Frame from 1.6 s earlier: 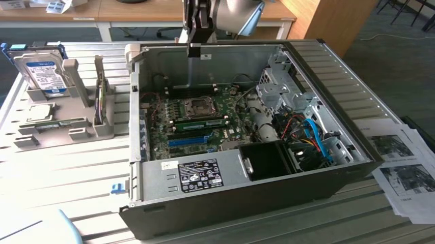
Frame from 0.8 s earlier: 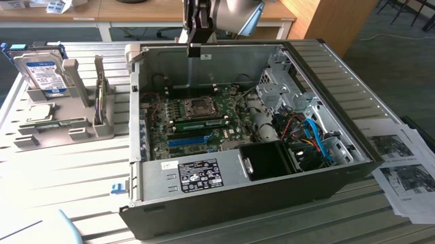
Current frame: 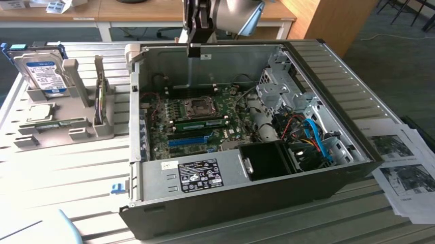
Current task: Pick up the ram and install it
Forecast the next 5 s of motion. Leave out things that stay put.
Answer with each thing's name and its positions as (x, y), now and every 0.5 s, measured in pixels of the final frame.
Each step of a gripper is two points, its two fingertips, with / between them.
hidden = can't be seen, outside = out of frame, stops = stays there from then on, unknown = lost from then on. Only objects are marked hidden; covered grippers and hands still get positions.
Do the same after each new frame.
black robot gripper: (194, 57)/(194, 55) (194, 60)/(194, 58) (194, 64)/(194, 62) (194, 67)/(194, 65) (193, 71)/(193, 69) (193, 75)/(193, 73) (193, 79)/(193, 77) (193, 81)/(193, 79) (193, 81)/(193, 79) (197, 81)/(197, 79) (203, 81)/(203, 79)

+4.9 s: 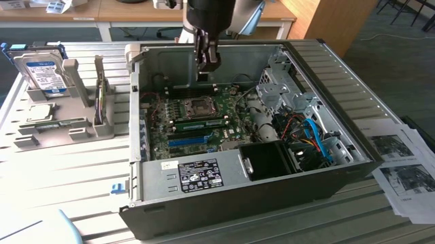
black robot gripper: (202, 81)/(202, 79) (207, 81)/(207, 79) (212, 81)/(212, 79) (216, 81)/(215, 79) stops

